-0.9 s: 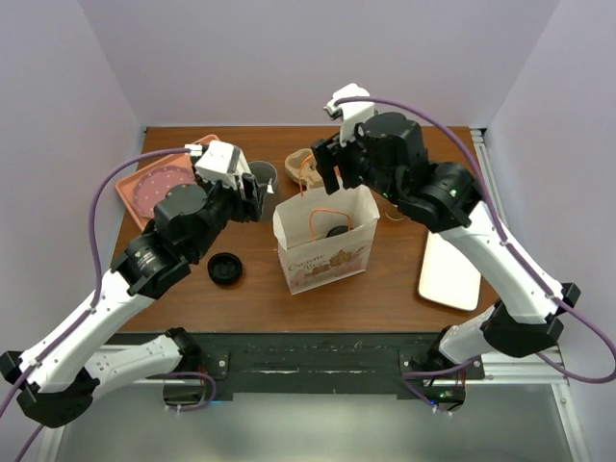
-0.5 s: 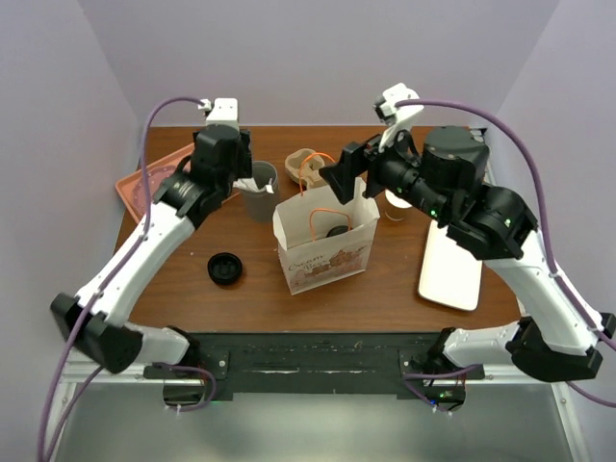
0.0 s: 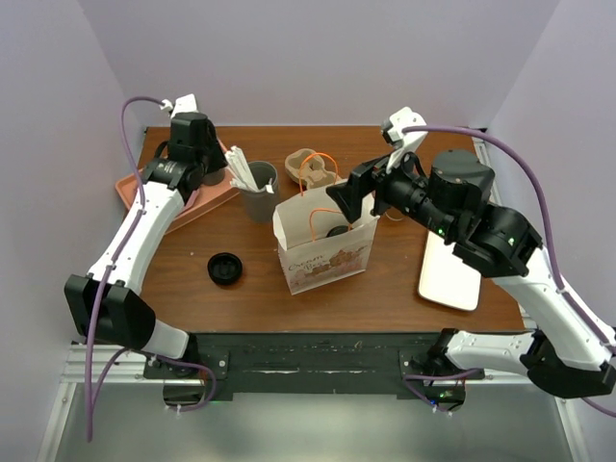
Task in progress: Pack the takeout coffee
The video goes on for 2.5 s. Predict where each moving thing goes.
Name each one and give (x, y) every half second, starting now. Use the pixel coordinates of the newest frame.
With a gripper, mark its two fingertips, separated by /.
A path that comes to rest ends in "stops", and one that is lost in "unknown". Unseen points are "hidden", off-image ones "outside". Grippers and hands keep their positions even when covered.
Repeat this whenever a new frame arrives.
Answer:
white paper-wrapped straw: (246, 177) (246, 177) (241, 174) (221, 164) (255, 148) (286, 228)
robot's left gripper: (206, 160)/(219, 156) (217, 164)/(228, 161) (225, 163)/(225, 163) (195, 127)/(195, 127) (212, 117)/(212, 117) (252, 187)/(258, 189)
robot's right gripper: (328, 187)/(361, 163) (328, 189)/(362, 165) (329, 188)/(363, 164) (332, 187)/(366, 164) (352, 189)/(389, 174) (357, 194)/(395, 183)

